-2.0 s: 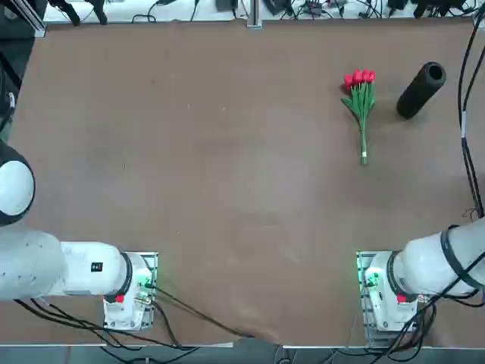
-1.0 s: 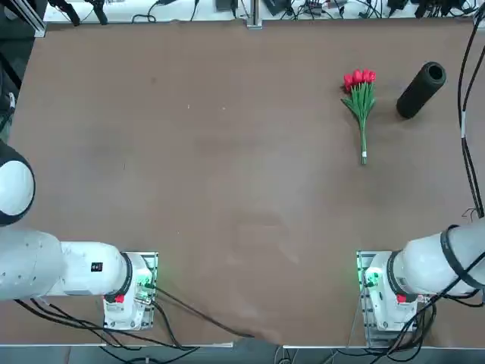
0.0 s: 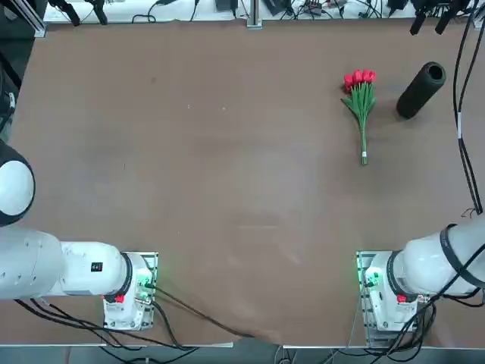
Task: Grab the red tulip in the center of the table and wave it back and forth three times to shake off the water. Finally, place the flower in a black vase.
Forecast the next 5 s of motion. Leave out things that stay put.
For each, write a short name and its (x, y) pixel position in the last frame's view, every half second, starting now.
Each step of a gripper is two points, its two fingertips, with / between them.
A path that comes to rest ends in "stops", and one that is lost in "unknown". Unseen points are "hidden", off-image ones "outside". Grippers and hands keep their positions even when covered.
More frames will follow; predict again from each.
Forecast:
right gripper: (413, 34)/(439, 33) (410, 34)/(436, 35) (409, 32)/(436, 32) (398, 60)/(423, 60) (384, 87)/(406, 87) (365, 107)/(386, 110) (361, 114)/(380, 117) (359, 120)/(377, 123) (357, 124)/(375, 127) (357, 126)/(373, 129) (358, 127)/(371, 130)

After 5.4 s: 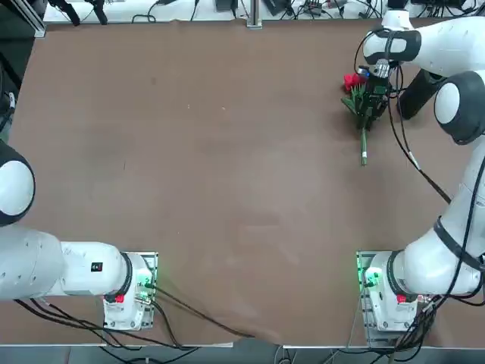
red tulip bouquet: (361, 106) (361, 106) (363, 103) (369, 80) (381, 32) (406, 6) (422, 0) (418, 0) (344, 0) (346, 0) (416, 0)
right gripper: (358, 128)/(369, 130) (361, 129)/(368, 130) (361, 126)/(368, 127) (364, 103)/(371, 105) (370, 55)/(378, 56) (398, 17)/(406, 19) outside outside (340, 3)/(347, 5) (340, 11)/(347, 12) outside

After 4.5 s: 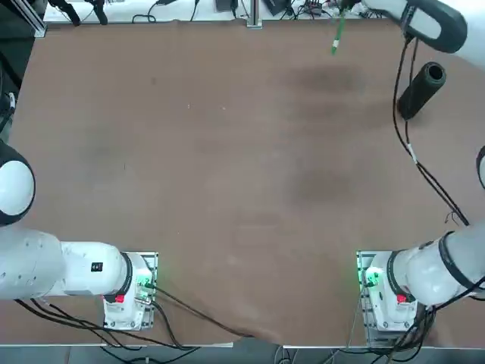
red tulip bouquet: (346, 0) (416, 0) (395, 0) (374, 0) (375, 0) (418, 0) (383, 0) (344, 0) (393, 0) (438, 0) (461, 1)
right gripper: (340, 11)/(347, 12) outside outside outside (354, 6)/(361, 8) outside outside (338, 12)/(346, 14) outside outside outside

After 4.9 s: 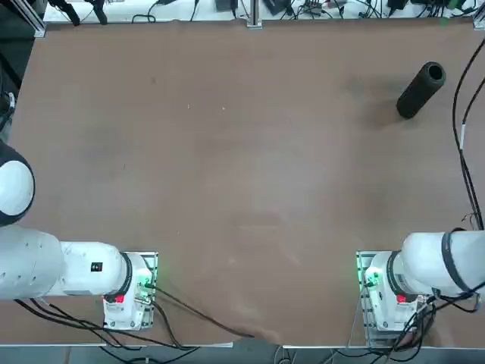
red tulip bouquet: (454, 0) (480, 5) (474, 11) (472, 14) (466, 21) (460, 30) (454, 39) (451, 46) (447, 54) stops
right gripper: outside (474, 11)/(478, 14) (459, 29)/(464, 33) (457, 32)/(461, 36) (451, 35)/(457, 39) (444, 37)/(451, 42) (441, 39)/(453, 44) (441, 41)/(462, 46) (440, 43)/(471, 48) (408, 39)/(436, 38) (392, 23)/(419, 22)

